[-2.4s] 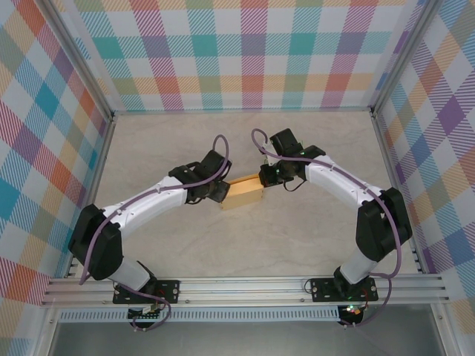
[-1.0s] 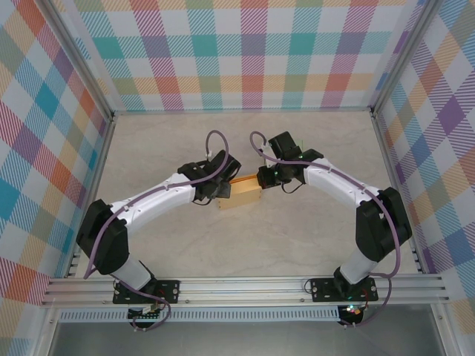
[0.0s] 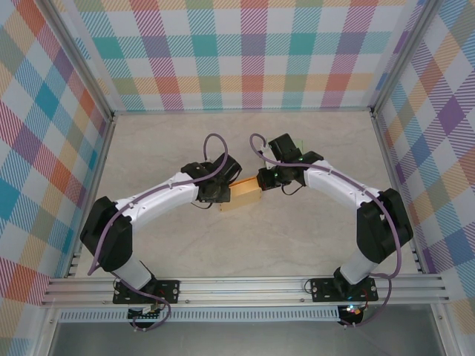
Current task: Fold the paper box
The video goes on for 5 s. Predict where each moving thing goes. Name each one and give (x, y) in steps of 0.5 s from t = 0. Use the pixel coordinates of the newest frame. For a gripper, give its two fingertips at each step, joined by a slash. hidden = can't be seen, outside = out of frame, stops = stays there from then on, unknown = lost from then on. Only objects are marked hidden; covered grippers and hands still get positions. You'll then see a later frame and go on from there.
robot's left gripper: (214, 194)/(219, 194) (213, 190)/(216, 190) (214, 190)/(214, 190) (214, 190)/(214, 190) (216, 190)/(216, 190) (213, 191)/(213, 191) stops
robot's right gripper: (259, 182)/(259, 182) (259, 183)/(259, 183) (252, 189)/(259, 188) (253, 188)/(259, 186) (254, 187)/(260, 185) (251, 188)/(257, 185) (250, 186)/(256, 183) stops

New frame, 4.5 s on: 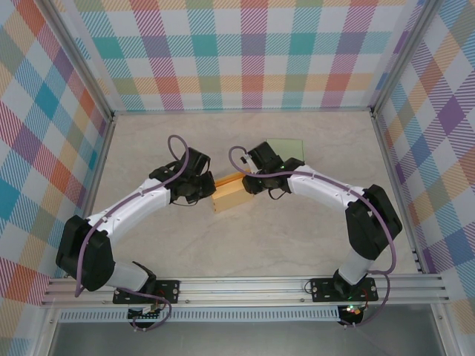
orange paper box: (232, 192) (232, 191) (232, 193) (231, 190) (232, 185) (232, 177) stops
robot's left gripper: (210, 189)/(211, 189) (211, 189)/(211, 189) (210, 193)/(210, 193) (207, 191)/(207, 191) (211, 186)/(211, 186) (204, 185)/(216, 183) (196, 172)/(212, 173) (198, 163)/(221, 176) stops
robot's right gripper: (248, 185)/(255, 182) (248, 184)/(254, 181) (248, 184)/(254, 181) (247, 193)/(262, 187) (250, 193)/(263, 188) (249, 187)/(262, 183) (248, 185)/(261, 180) (253, 165)/(266, 161) (244, 158)/(256, 153) (245, 156)/(252, 153) (247, 155)/(252, 152)

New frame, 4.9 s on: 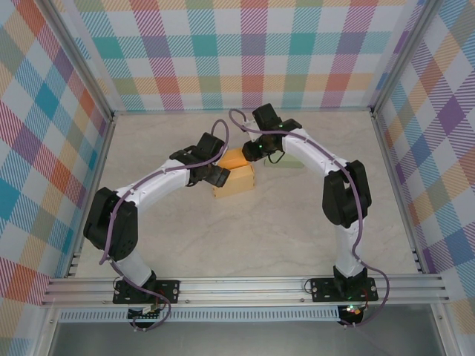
robot's left gripper: (199, 163)/(220, 175) (200, 163)/(221, 175) (200, 163)/(221, 175) (197, 165)/(218, 173) (200, 165)/(219, 172) (201, 167)/(219, 173) (199, 170)/(218, 174) (192, 169)/(209, 172) (191, 173)/(203, 175) (196, 171)/(202, 172) (204, 167)/(204, 167)
robot's right gripper: (247, 155)/(252, 153) (246, 153)/(253, 149) (249, 153)/(249, 153) (254, 164)/(254, 164) (251, 169)/(251, 169) stops

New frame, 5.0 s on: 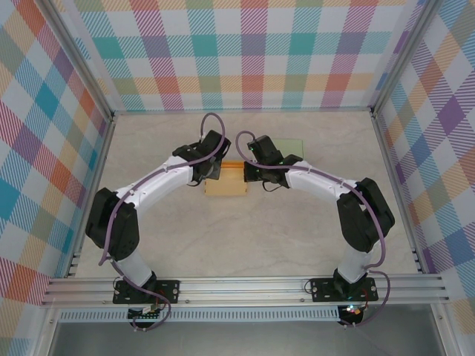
orange paper box: (226, 179) (226, 180) (225, 181) (224, 182) (224, 183) (225, 184) (225, 185) (225, 186) stops
robot's left gripper: (204, 167)/(204, 167) (202, 171)/(202, 171) (201, 171)/(201, 171) (201, 172)/(201, 172) (201, 175)/(201, 175) (201, 178)/(201, 178) (201, 180)/(202, 180) (200, 183)/(200, 183) (202, 185)/(202, 185) (202, 186)/(203, 186) (203, 189)/(203, 189)

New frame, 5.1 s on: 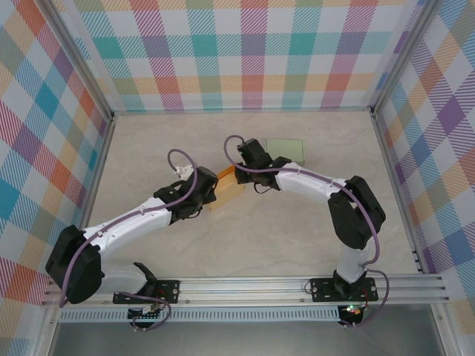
robot's left gripper: (203, 190)/(204, 190) (198, 197)/(208, 194) (188, 175)/(214, 187) (197, 167)/(211, 192) (203, 167)/(211, 190) (206, 170)/(210, 184) (205, 171)/(209, 183) (205, 170)/(210, 186) (193, 156)/(205, 173) (170, 167)/(184, 176) (181, 169)/(192, 176)
robot's right gripper: (239, 173)/(242, 172) (238, 173)/(241, 173) (238, 173)/(241, 173) (238, 173)/(241, 173) (238, 173)/(241, 173) (237, 174)/(240, 173) (237, 180)/(246, 178) (238, 188)/(250, 186) (241, 186)/(253, 184) (237, 185)/(249, 183) (234, 181)/(246, 180)

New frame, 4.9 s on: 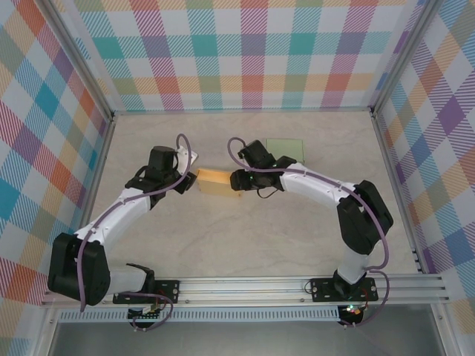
robot's left gripper: (180, 167)/(191, 175) (185, 171)/(194, 176) (189, 170)/(191, 171) (191, 164)/(192, 164) (189, 160)/(194, 163) (189, 160)/(195, 163) (194, 159)/(194, 159) (195, 161)/(195, 161) (195, 164)/(195, 165) stops
robot's right gripper: (235, 183)/(246, 181) (234, 179)/(245, 177) (233, 177)/(243, 175) stops

